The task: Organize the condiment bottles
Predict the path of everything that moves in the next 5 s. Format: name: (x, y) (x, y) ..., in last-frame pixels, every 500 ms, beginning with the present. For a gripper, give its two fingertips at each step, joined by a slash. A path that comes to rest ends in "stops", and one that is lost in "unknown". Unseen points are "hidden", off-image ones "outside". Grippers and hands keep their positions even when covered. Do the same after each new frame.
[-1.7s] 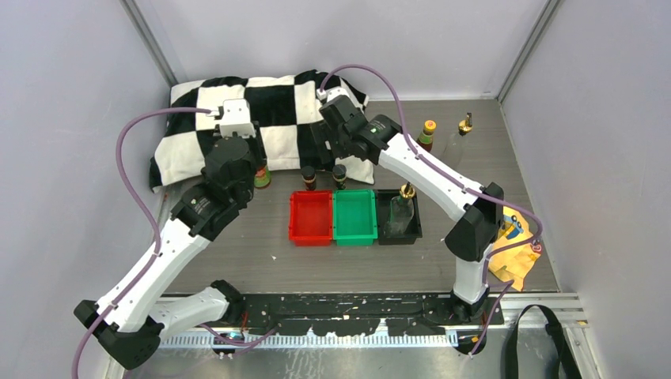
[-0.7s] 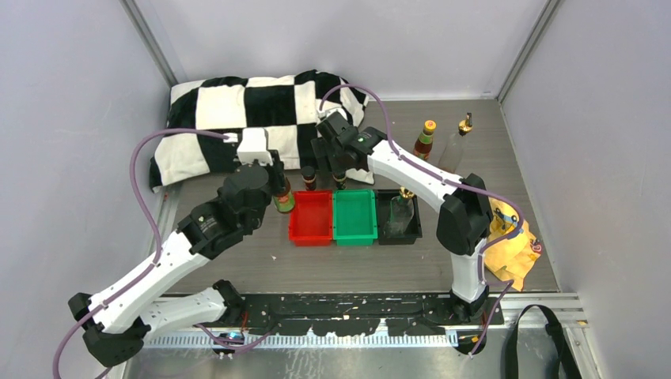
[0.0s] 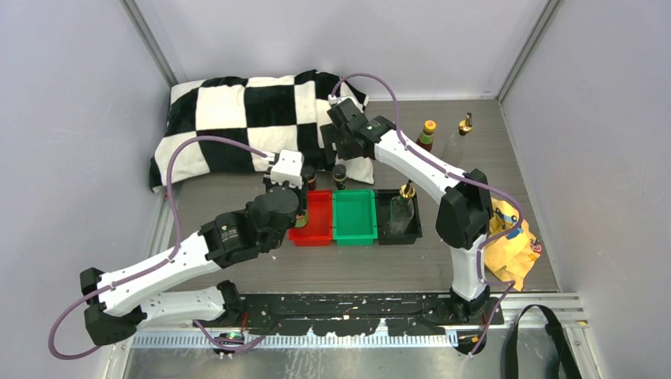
yellow-capped sauce bottle: (300, 209) (303, 213) (306, 215) (309, 216) (310, 218) (311, 218) (311, 219) (311, 220) (311, 220) (316, 219) (318, 220)
robot's left gripper: (291, 179)/(304, 182) (292, 184)/(305, 187) (297, 190)/(309, 193) (301, 193)/(313, 197) (303, 196)/(314, 200) (304, 200)/(315, 204) (303, 204)/(314, 208) (305, 205)/(316, 209) (304, 206)/(315, 210) (310, 205)/(322, 209) (307, 202)/(326, 208)

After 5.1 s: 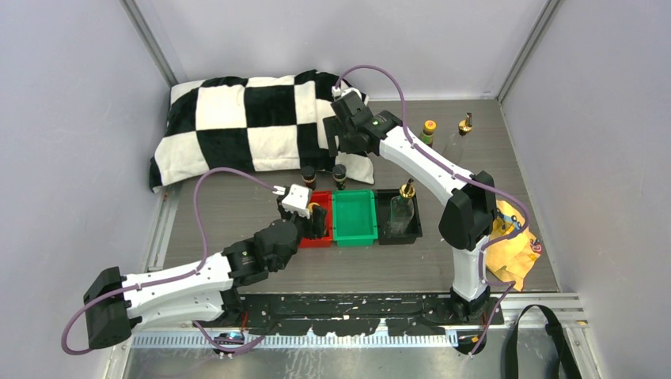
robot's left gripper: (306, 202)/(325, 208) (309, 200)/(322, 204) (311, 200)/(323, 203) (307, 200)/(318, 203) (304, 200)/(315, 203) (298, 201)/(319, 206) (302, 186)/(327, 192) (297, 169)/(324, 175) (285, 166)/(313, 170) (281, 169)/(309, 173) (280, 171)/(308, 176)
robot's right gripper: (335, 150)/(360, 144) (334, 150)/(360, 144) (334, 150)/(360, 144) (335, 149)/(360, 144) (335, 149)/(360, 143) (335, 149)/(360, 144) (336, 148)/(362, 142) (333, 147)/(359, 140) (327, 164)/(351, 157) (331, 171)/(355, 163) (331, 175)/(355, 167)

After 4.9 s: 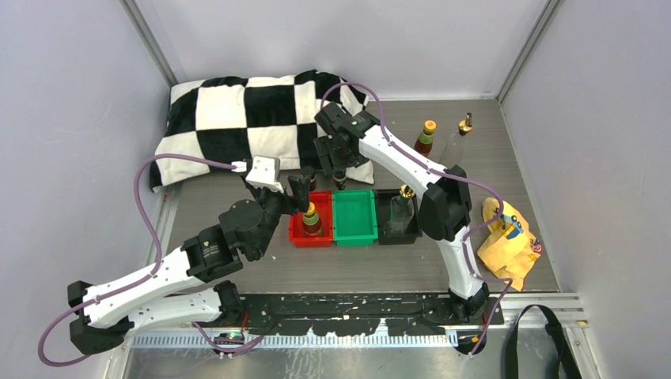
robot's right gripper: (331, 174)/(355, 166) (331, 174)/(355, 166) (330, 174)/(353, 167) (332, 174)/(348, 169) (334, 173)/(347, 169) (334, 173)/(347, 169) (334, 170)/(347, 166) (336, 168)/(349, 163) (338, 159)/(352, 155) (339, 158)/(354, 153) (347, 178)/(361, 171)

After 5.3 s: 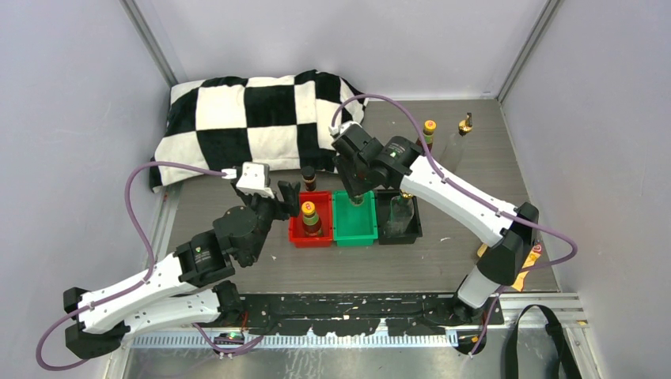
black-lidded pale spice jar: (355, 193) (357, 202) (353, 204) (351, 206) (350, 209) (352, 213) (352, 217) (352, 219) stops
robot's left gripper: (270, 178)/(297, 181) (268, 177)/(298, 181) (257, 172)/(296, 176) (247, 169)/(287, 172) stops
robot's right gripper: (351, 189)/(366, 183) (354, 203)/(368, 196) (350, 204)/(364, 197) (347, 207)/(361, 199) (346, 209)/(359, 201) (348, 214)/(362, 207) (348, 216)/(360, 209) (348, 220)/(361, 212) (347, 222)/(360, 214) stops

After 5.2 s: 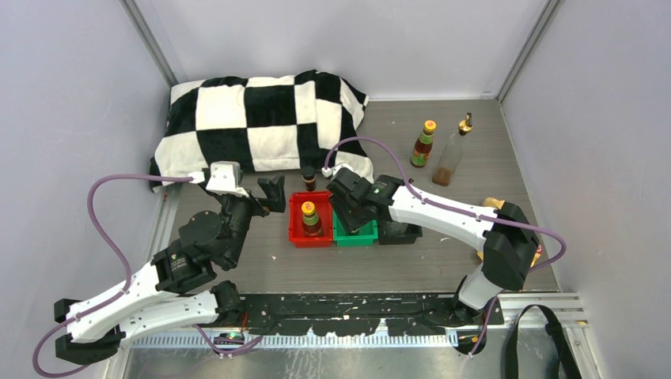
robot's left gripper: (244, 170)/(283, 173) (244, 170)/(284, 173) (245, 170)/(284, 173) (245, 170)/(284, 173) (245, 170)/(284, 172) (253, 148)/(294, 149) (263, 143)/(304, 144) (261, 141)/(302, 143) (264, 142)/(305, 145) (267, 143)/(307, 145) (261, 147)/(301, 149)
robot's right gripper: (348, 226)/(360, 218) (348, 225)/(360, 218) (347, 226)/(361, 218) (345, 227)/(363, 217) (330, 196)/(350, 186) (319, 153)/(338, 148) (306, 149)/(324, 143) (303, 163)/(320, 156) (300, 170)/(317, 162) (302, 174)/(319, 166) (299, 178)/(316, 169)

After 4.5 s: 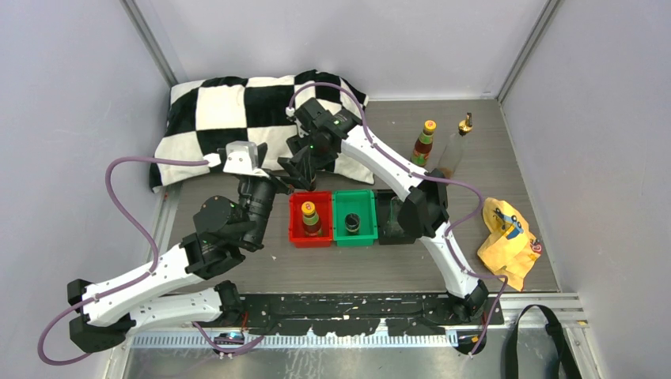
black-lidded brown spice jar: (308, 178) (308, 178) (308, 178) (308, 178) (308, 178) (308, 178) (308, 178) (310, 175) (313, 168) (322, 164) (334, 166)
robot's left gripper: (267, 143)/(307, 145) (262, 147)/(301, 149) (259, 151)/(298, 154) (259, 154)/(298, 157) (257, 154)/(295, 158) (257, 155)/(295, 158) (260, 155)/(298, 158) (262, 155)/(301, 159) (264, 155)/(303, 159) (256, 150)/(295, 154) (256, 152)/(296, 156)
robot's right gripper: (302, 174)/(319, 166) (299, 177)/(316, 168) (299, 183)/(316, 174) (298, 179)/(315, 170) (299, 180)/(314, 172) (301, 178)/(313, 172) (302, 177)/(313, 171) (304, 174)/(315, 168) (304, 166)/(316, 159) (315, 159)/(328, 152) (335, 168)/(349, 161)

